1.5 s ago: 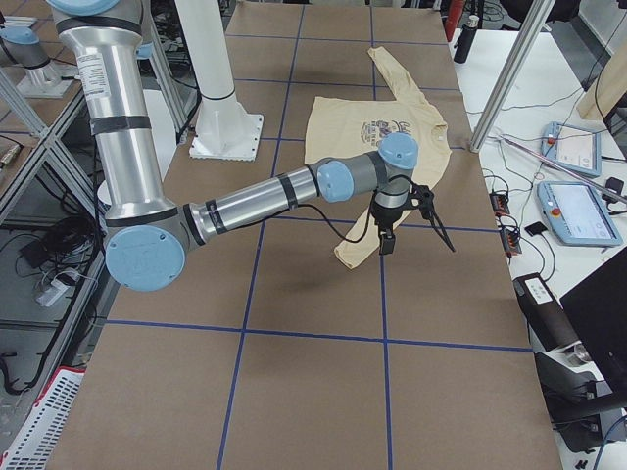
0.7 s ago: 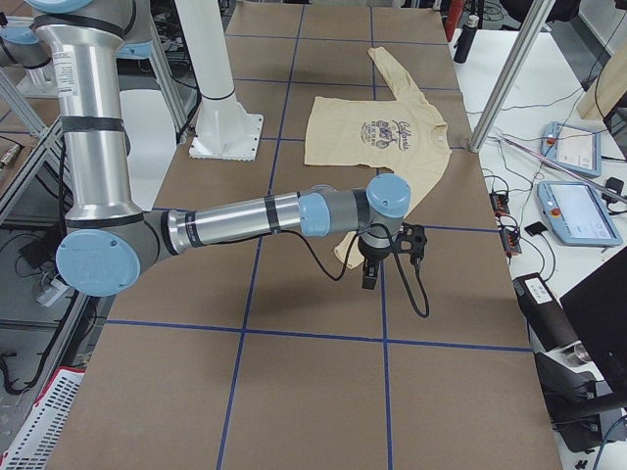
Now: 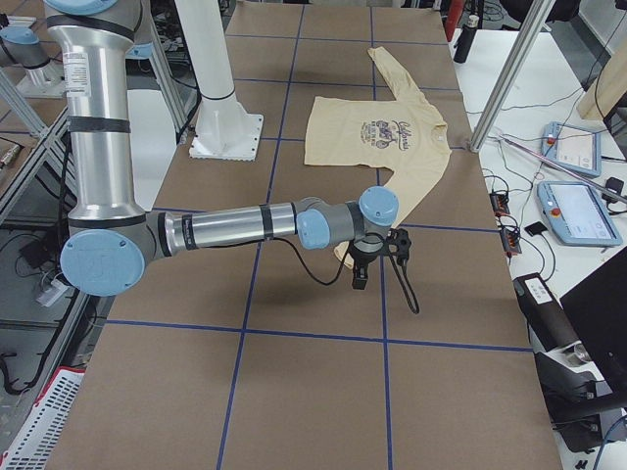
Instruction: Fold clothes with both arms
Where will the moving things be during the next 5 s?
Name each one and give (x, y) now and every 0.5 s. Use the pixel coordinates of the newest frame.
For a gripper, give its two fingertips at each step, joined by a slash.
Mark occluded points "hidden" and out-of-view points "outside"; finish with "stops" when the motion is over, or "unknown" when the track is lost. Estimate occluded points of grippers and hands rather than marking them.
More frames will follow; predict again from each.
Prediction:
pale yellow long-sleeved shirt: (385, 143) (385, 143) (385, 143) (385, 143) (385, 143) (385, 142) (386, 140) (385, 137) (385, 133) (384, 129) (383, 127)
robot's right gripper: (357, 255)/(356, 284) (354, 254)/(352, 280) (355, 248)/(351, 271) (354, 252)/(350, 273) (352, 260)/(350, 272) (356, 253)/(356, 253) (389, 199)/(389, 199) (413, 139)/(413, 139) (415, 78)/(415, 78) (407, 70)/(406, 70) (409, 58)/(406, 67)

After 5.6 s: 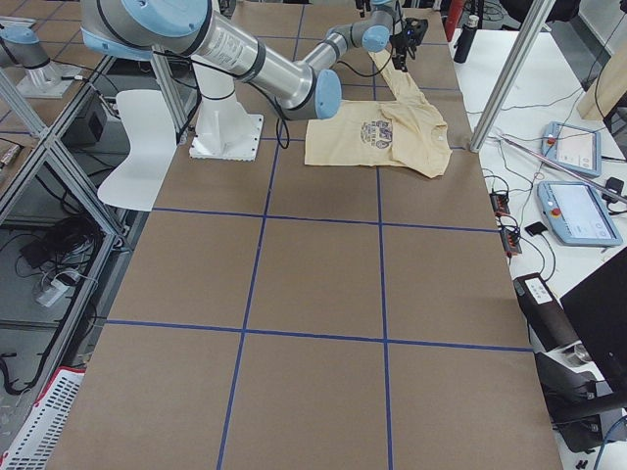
robot's left gripper: (369, 12)/(363, 18) (386, 31)/(382, 37) (385, 40)/(383, 44) (382, 46)/(381, 48) (381, 48)/(380, 51) (383, 50)/(383, 50) (391, 46)/(391, 46) (391, 70)/(391, 70) (384, 112)/(384, 112) (381, 137)/(382, 137) (382, 139)/(387, 140)
robot's right gripper: (415, 51)/(406, 71) (398, 97)/(390, 117) (385, 122)/(378, 143) (384, 127)/(377, 148) (383, 127)/(376, 149) (383, 127)/(376, 148) (375, 138)/(368, 161) (371, 155)/(364, 177) (372, 161)/(364, 183) stops

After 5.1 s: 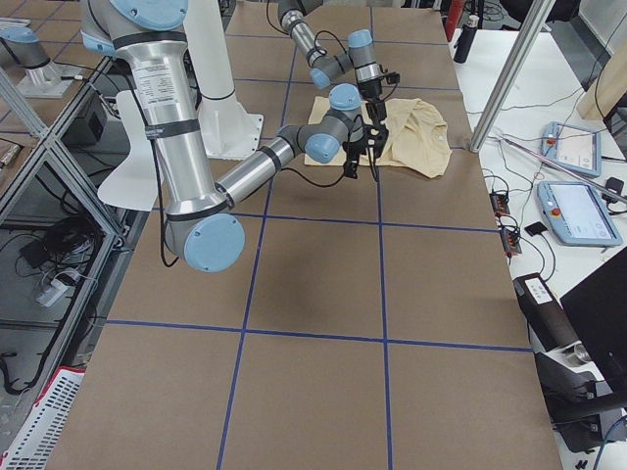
robot's left gripper: (379, 132)/(385, 133) (375, 107)/(378, 108) stops
robot's right gripper: (364, 156)/(356, 178) (330, 142)/(318, 161) (318, 144)/(305, 161) (316, 151)/(304, 166) (315, 154)/(305, 167) (313, 157)/(309, 161) (311, 159)/(311, 159) (313, 157)/(310, 161) (315, 153)/(304, 166) (315, 155)/(305, 167) (312, 160)/(309, 163)

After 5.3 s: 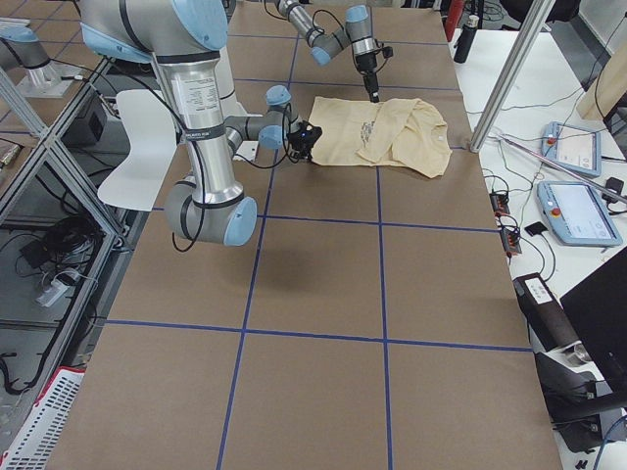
pale yellow long-sleeved shirt: (379, 134) (380, 134) (380, 134) (380, 134) (380, 134) (380, 134) (380, 134) (379, 134) (376, 134) (369, 134) (362, 133)
robot's left gripper: (374, 103)/(377, 104) (364, 101)/(368, 104) (342, 91)/(345, 96) (326, 96)/(330, 100) (320, 100)/(323, 104) (318, 98)/(321, 103) (317, 99)/(320, 103) (317, 100)/(318, 102) (311, 98)/(311, 98) (300, 92)/(300, 92) (289, 88)/(289, 88)
robot's right gripper: (311, 160)/(311, 161) (311, 156)/(310, 156) (310, 156)/(309, 156) (309, 155)/(308, 155) (309, 155)/(308, 155) (309, 155)/(308, 155) (308, 155)/(308, 155) (306, 154)/(306, 155) (306, 153)/(306, 153) (295, 147)/(295, 147) (282, 140)/(281, 141)

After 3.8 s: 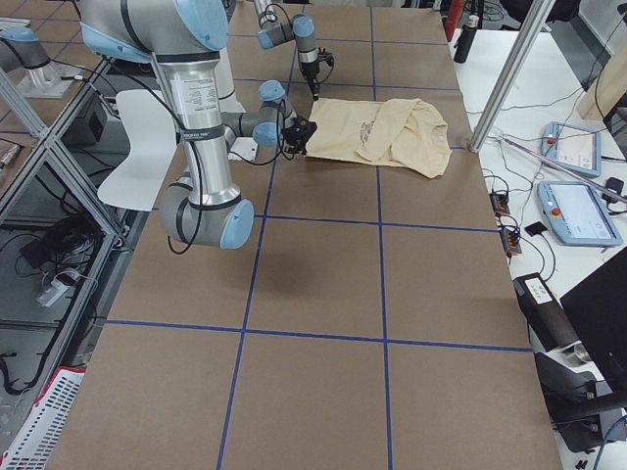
pale yellow long-sleeved shirt: (379, 134) (372, 134) (366, 133) (359, 133) (367, 135) (375, 137) (381, 138) stops
robot's left gripper: (316, 101)/(316, 101) (306, 94)/(306, 95) (294, 90)/(294, 90) (295, 86)/(295, 86) (342, 86)/(342, 87) (377, 83)/(377, 83) (393, 88)/(393, 88) (399, 96)/(399, 96) (401, 98)/(401, 98) (401, 98)/(401, 98) (405, 93)/(407, 94)
robot's right gripper: (306, 154)/(305, 154) (304, 151)/(303, 152) (285, 143)/(284, 143) (290, 139)/(290, 140) (343, 146)/(343, 146) (380, 150)/(380, 150) (398, 159)/(397, 159) (406, 166)/(406, 166) (410, 169)/(409, 169) (412, 167)/(411, 169) (423, 155)/(416, 168)

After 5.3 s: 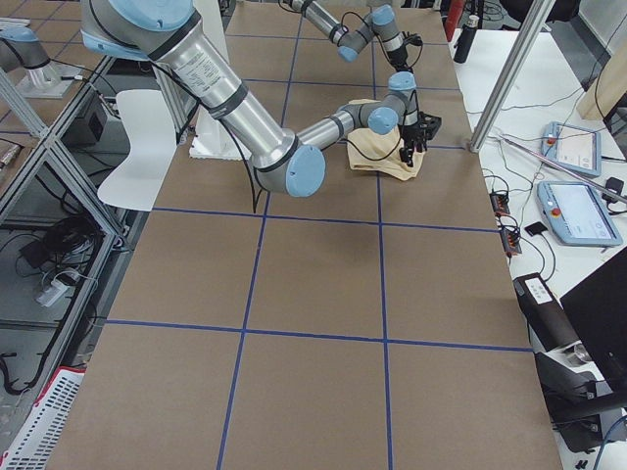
pale yellow long-sleeved shirt: (385, 138) (385, 138) (385, 138) (385, 138) (384, 139) (382, 139) (362, 144) (334, 152) (328, 154) stops
robot's left gripper: (409, 87)/(412, 89) (410, 81)/(413, 83) (407, 76)/(410, 77) (403, 70)/(405, 71) (403, 69)/(406, 70) (402, 69)/(405, 70) (399, 69)/(402, 69) (378, 71)/(381, 71) (346, 87)/(350, 88) (341, 106)/(344, 109) (339, 111)/(342, 114)
robot's right gripper: (420, 153)/(411, 167) (378, 152)/(369, 168) (361, 151)/(349, 165) (357, 157)/(346, 171) (357, 162)/(349, 172) (353, 164)/(352, 164) (307, 154)/(307, 154) (271, 147)/(265, 154) (307, 135)/(293, 153) (354, 145)/(339, 163) (363, 153)/(349, 170)

